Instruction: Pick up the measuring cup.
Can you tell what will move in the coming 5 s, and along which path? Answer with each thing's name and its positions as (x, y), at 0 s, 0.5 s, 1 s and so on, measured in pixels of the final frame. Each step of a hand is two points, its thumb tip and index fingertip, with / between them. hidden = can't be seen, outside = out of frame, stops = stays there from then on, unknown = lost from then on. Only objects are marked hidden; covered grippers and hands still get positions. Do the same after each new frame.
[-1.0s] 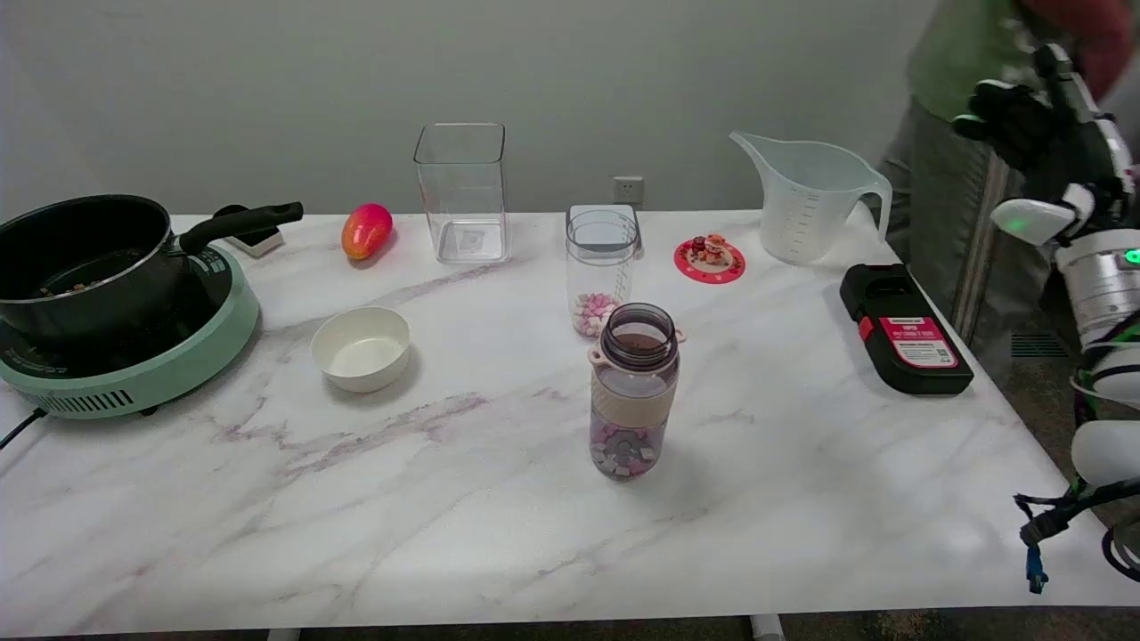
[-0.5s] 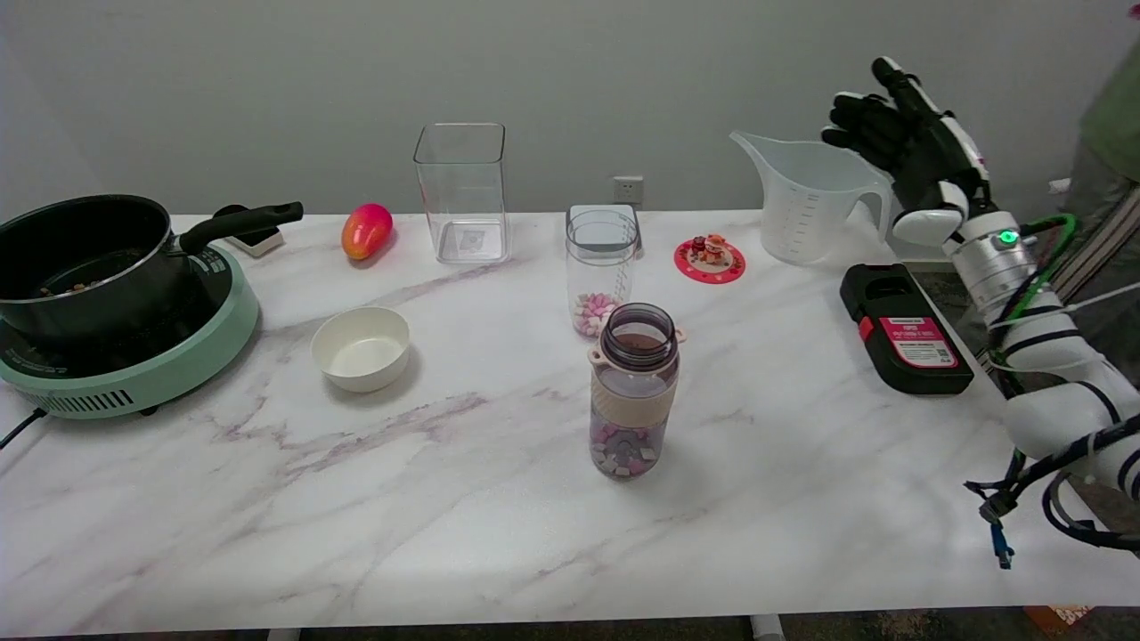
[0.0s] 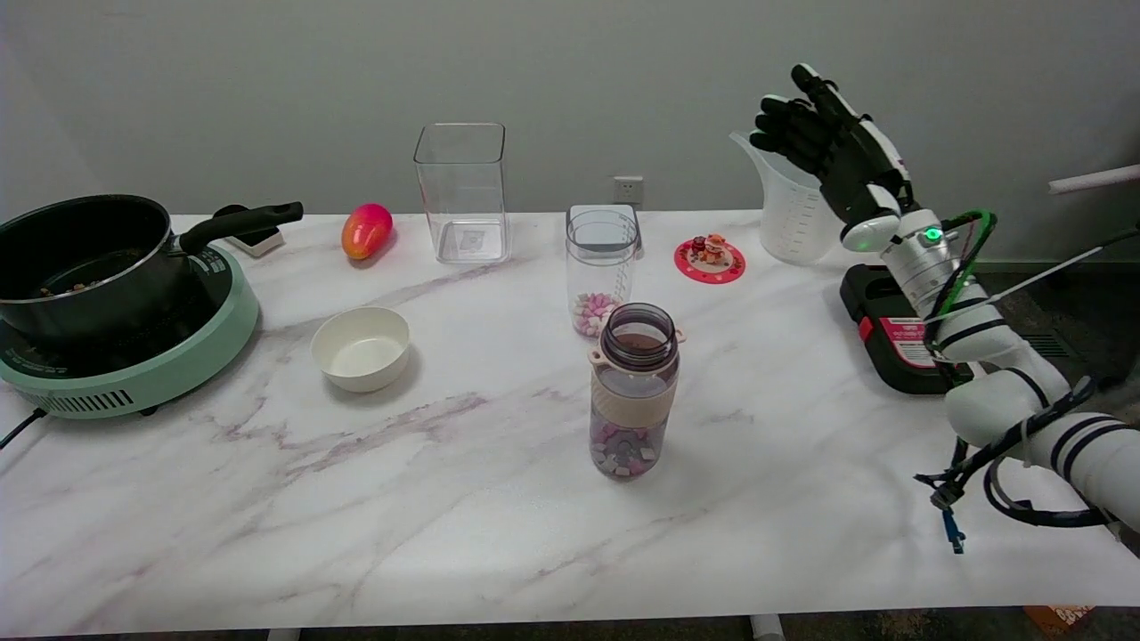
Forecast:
black and white robot hand: (844, 239)/(798, 69) (780, 249)/(731, 87) (721, 270)/(683, 120) (675, 294)/(650, 162) (652, 304)/(625, 182) (636, 303)/(616, 189) (629, 303)/(608, 190) (616, 302)/(601, 191) (581, 298)/(594, 194) (579, 293)/(598, 200) (586, 288)/(603, 207)

